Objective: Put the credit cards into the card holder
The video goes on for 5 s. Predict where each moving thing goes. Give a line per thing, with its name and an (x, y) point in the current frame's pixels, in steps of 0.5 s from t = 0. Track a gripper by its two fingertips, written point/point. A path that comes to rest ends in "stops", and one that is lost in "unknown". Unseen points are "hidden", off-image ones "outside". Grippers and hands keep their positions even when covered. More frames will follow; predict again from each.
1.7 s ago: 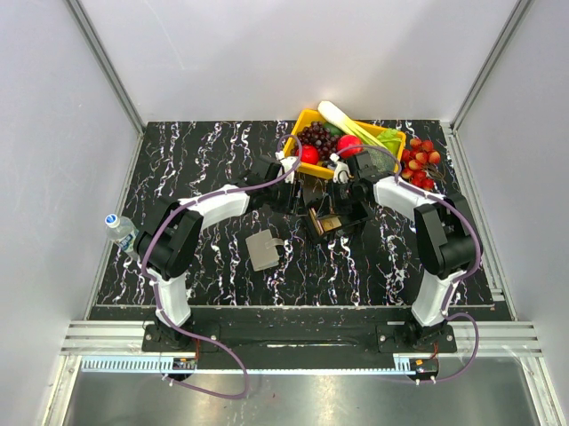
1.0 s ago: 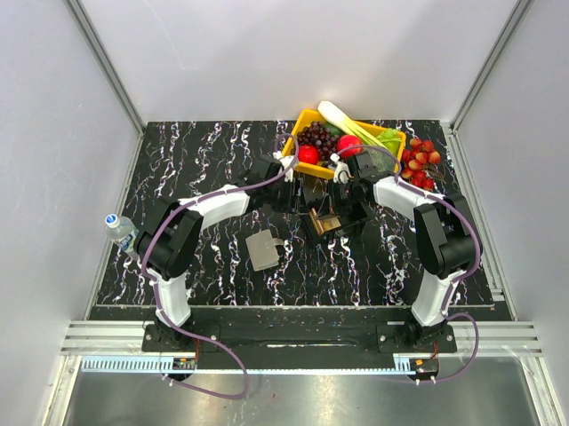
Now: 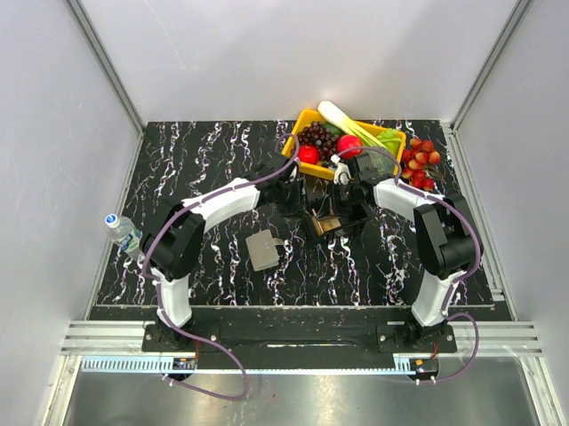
robot's left gripper: (303, 216)/(312, 215) (304, 218)/(311, 216) (302, 218)/(312, 216) (303, 217)/(312, 215) (305, 217)/(309, 216) (305, 218)/(309, 218) (306, 222)/(307, 222) (307, 221)/(307, 221) (307, 220)/(307, 220) (312, 216)/(312, 216) (315, 217)/(315, 217)
robot's right gripper: (317, 218)/(317, 218) (316, 218)/(316, 218) (316, 218)/(316, 218) (316, 218)/(316, 218) (316, 216)/(316, 216) (316, 216)/(316, 216) (316, 217)/(316, 217) (318, 216)/(318, 216) (327, 221)/(328, 221) (329, 222)/(335, 223) (330, 222)/(334, 222)

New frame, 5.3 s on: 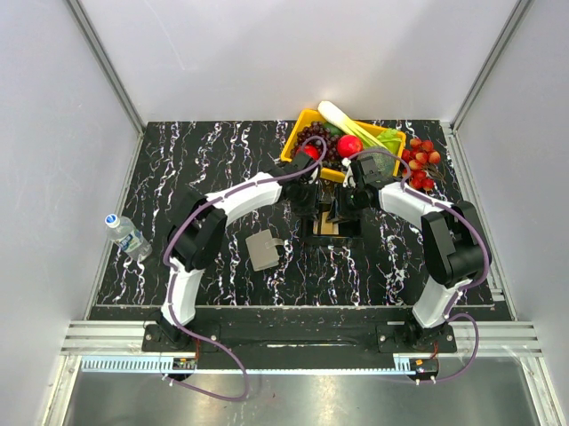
orange credit card: (314, 222) (310, 221) (304, 211) (288, 190) (295, 189) (299, 190) stops
robot's left gripper: (315, 219)/(318, 219) (312, 222)/(312, 222) (310, 208)/(310, 208) (296, 190)/(296, 190) (304, 189)/(304, 189) (304, 188)/(305, 188) (302, 191)/(303, 191) (300, 189)/(300, 190) stops
robot's right gripper: (328, 221)/(332, 221) (329, 220)/(334, 221) (331, 213)/(343, 214) (315, 193)/(325, 195) (305, 185)/(311, 187) stops

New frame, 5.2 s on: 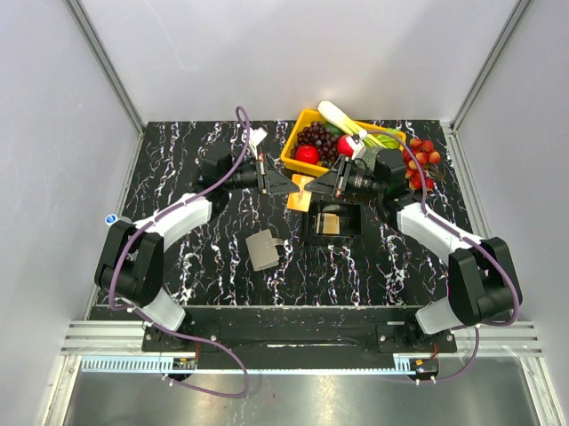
orange credit card: (300, 193) (301, 192) (301, 191) (304, 194) (312, 204) (320, 213) (324, 218) (325, 218) (321, 221) (311, 225) (294, 229)
robot's left gripper: (298, 186)/(298, 186) (299, 183)/(299, 183) (299, 182)/(299, 182) (278, 189)/(292, 187) (250, 243)/(278, 243) (260, 248)/(288, 253) (255, 249)/(280, 254) (261, 251)/(271, 252) (272, 241)/(272, 241) (268, 246)/(268, 246) (268, 245)/(268, 245)
robot's right gripper: (305, 187)/(306, 187) (305, 189)/(305, 189) (305, 189)/(305, 189) (308, 194)/(308, 194) (312, 213)/(312, 213) (323, 217)/(323, 217) (328, 218)/(328, 218) (328, 218)/(328, 218) (328, 219)/(328, 219) (315, 225)/(315, 225) (297, 230)/(297, 230)

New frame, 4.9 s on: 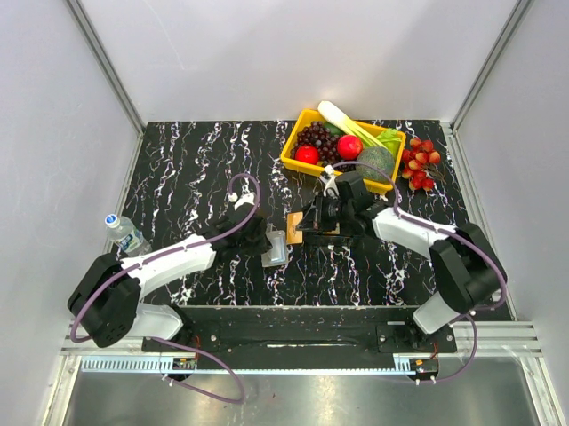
orange credit card: (294, 228) (290, 232) (284, 234) (276, 235) (272, 240) (279, 230) (284, 222) stops
grey card holder with blue sleeves: (271, 248) (267, 248) (263, 248) (255, 248) (254, 248) (270, 245) (273, 243) (269, 245) (266, 246) stops
robot's left gripper: (269, 245)/(269, 245) (265, 246)/(265, 246) (261, 246)/(261, 246) (252, 247)/(252, 247) (249, 246)/(249, 246) (258, 242)/(258, 242) (258, 243)/(258, 243) (250, 250)/(250, 250) (246, 252)/(246, 252) (246, 252)/(246, 252) (246, 247)/(246, 247)
robot's right gripper: (298, 228)/(298, 228) (293, 233)/(293, 233) (288, 234)/(288, 234) (277, 233)/(277, 233) (275, 240)/(275, 240) (281, 232)/(281, 232) (287, 223)/(287, 223) (289, 225)/(289, 225) (292, 225)/(292, 225) (291, 226)/(291, 226) (287, 223)/(287, 223)

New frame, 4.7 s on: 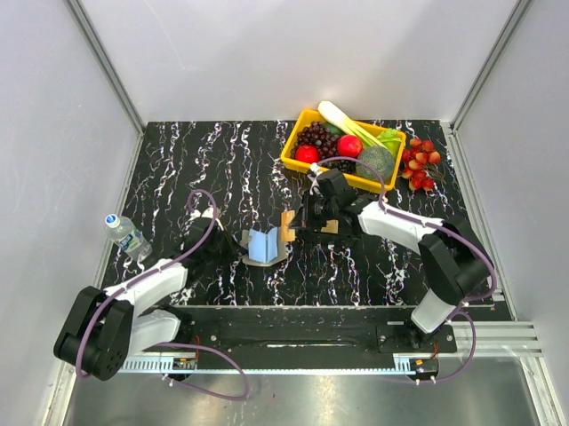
orange credit card: (288, 225) (283, 223) (285, 224) (283, 229) (279, 232) (274, 232) (268, 228) (268, 232) (270, 237) stops
robot's right gripper: (291, 226)/(291, 226) (286, 223)/(286, 223) (288, 224)/(288, 224) (286, 230)/(286, 230) (276, 232)/(276, 232) (278, 230)/(278, 230) (268, 229)/(268, 229) (271, 230)/(271, 230) (268, 236)/(268, 236) (268, 239)/(268, 239) (272, 240)/(272, 240)

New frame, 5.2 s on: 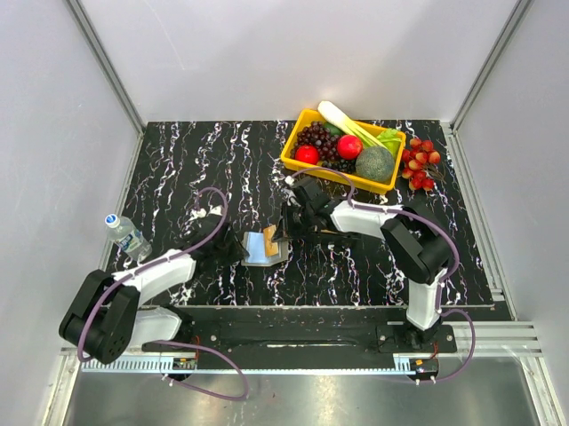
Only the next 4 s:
robot's left gripper: (243, 255)/(247, 253) (247, 252)/(247, 252) (250, 255)/(251, 255) (244, 261)/(252, 257) (239, 259)/(254, 251) (239, 258)/(258, 248) (243, 256)/(262, 246) (240, 260)/(260, 250) (249, 257)/(259, 252)

